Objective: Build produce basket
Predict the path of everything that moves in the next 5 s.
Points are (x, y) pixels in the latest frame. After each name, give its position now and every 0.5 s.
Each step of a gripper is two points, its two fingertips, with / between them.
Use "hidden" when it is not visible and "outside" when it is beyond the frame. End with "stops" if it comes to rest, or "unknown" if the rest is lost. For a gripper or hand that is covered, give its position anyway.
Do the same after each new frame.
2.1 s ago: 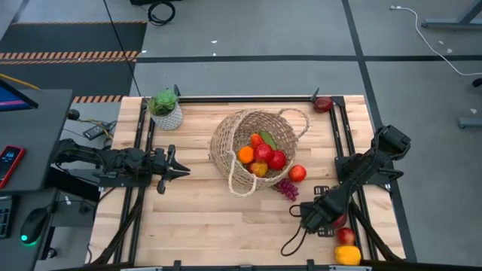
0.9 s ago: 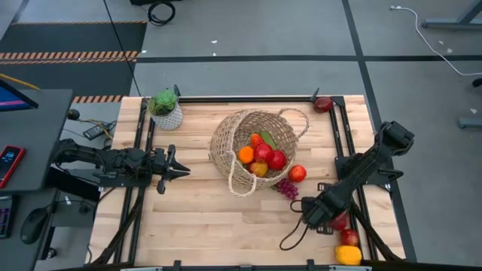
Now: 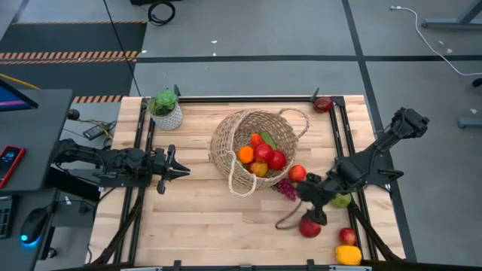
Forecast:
large red pomegranate: (310, 226) hidden hidden hidden hidden hidden (289, 172) (274, 145) (267, 118) (273, 99) (273, 98)
robot's right gripper: (303, 218)/(302, 199) (307, 232)/(299, 211) (314, 231)/(305, 211) (317, 232)/(308, 213) (315, 231)/(308, 213) (304, 225)/(298, 206) (289, 191)/(283, 175) (264, 142)/(267, 123) (263, 111)/(261, 104) (281, 79)/(271, 82) (275, 84)/(276, 74)

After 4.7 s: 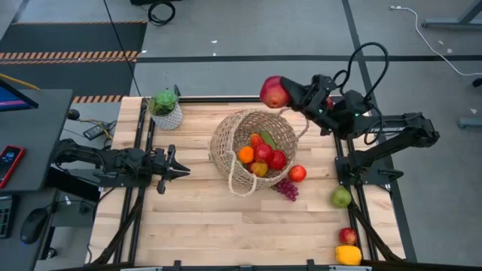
large red pomegranate: (276, 92) (272, 102) (268, 113) (263, 127) (257, 141) (249, 136) (236, 142) stops
robot's right gripper: (281, 77)/(271, 80) (267, 100)/(274, 77) (257, 120)/(265, 97) (255, 140)/(254, 121) (252, 153)/(248, 135) (251, 140)/(254, 118) (252, 159)/(256, 137) (288, 199)/(289, 179) (301, 200)/(304, 183) (300, 188)/(308, 173) (295, 182)/(304, 166)

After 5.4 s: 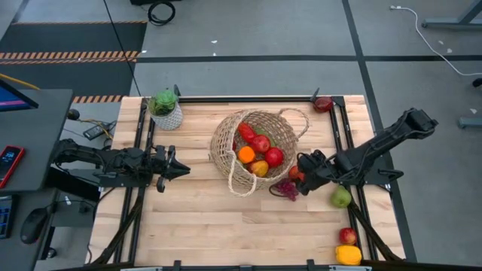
orange-red apple: (297, 173) (296, 174) (295, 175) (290, 181) (283, 190) (279, 189) (276, 175) (277, 158) (278, 142) (274, 142) (269, 143)
purple grape bunch: (285, 188) (285, 189) (285, 190) (282, 195) (278, 199) stops
robot's right gripper: (292, 179)/(301, 164) (289, 177)/(299, 163) (292, 183)/(300, 170) (285, 190)/(291, 179) (280, 198)/(284, 186) (278, 204)/(275, 191) (276, 183)/(270, 173) (276, 158)/(276, 148) (273, 147)/(275, 138) (261, 152)/(267, 137) (267, 155)/(273, 136)

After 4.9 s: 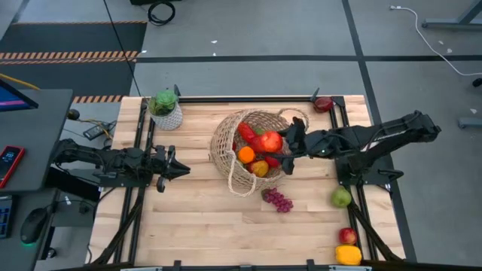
orange-red apple: (270, 142) (264, 148) (263, 144) (264, 146) (260, 143) (258, 145) (254, 152) (250, 158) stops
robot's right gripper: (266, 152)/(273, 134) (262, 158)/(268, 140) (260, 154)/(264, 134) (267, 153)/(261, 135) (261, 151)/(255, 133) (260, 155)/(253, 137) (261, 159)/(257, 139) (254, 141)/(252, 118) (265, 102)/(274, 81) (297, 80)/(313, 70) (302, 91)/(317, 85)

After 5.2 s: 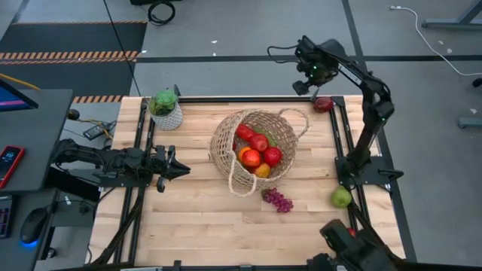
robot's right gripper: (304, 94)/(318, 86) (309, 93)/(323, 86) (313, 105)/(327, 98) (312, 105)/(326, 98) (306, 100)/(323, 94) (280, 119)/(289, 105) (294, 185)/(302, 172) (329, 190)/(344, 182) (326, 195)/(342, 187) (324, 195)/(341, 186) (322, 199)/(340, 193)

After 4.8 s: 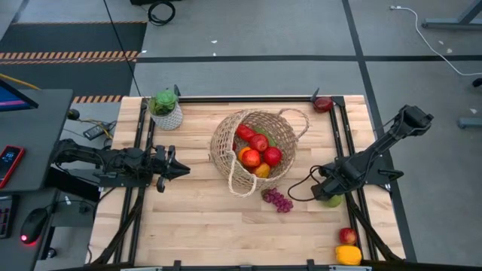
green pear: (332, 197) (329, 201) (318, 194) (308, 181) (307, 164) (305, 149) (301, 139) (297, 130) (285, 140) (281, 139) (273, 129)
robot's right gripper: (322, 197)/(340, 192) (319, 201)/(335, 195) (308, 196)/(323, 191) (298, 181)/(310, 178) (301, 172)/(307, 170) (308, 145)/(303, 143) (306, 129)/(302, 123) (297, 139)/(296, 123) (284, 149)/(285, 132) (277, 148)/(281, 130) (268, 138)/(275, 122)

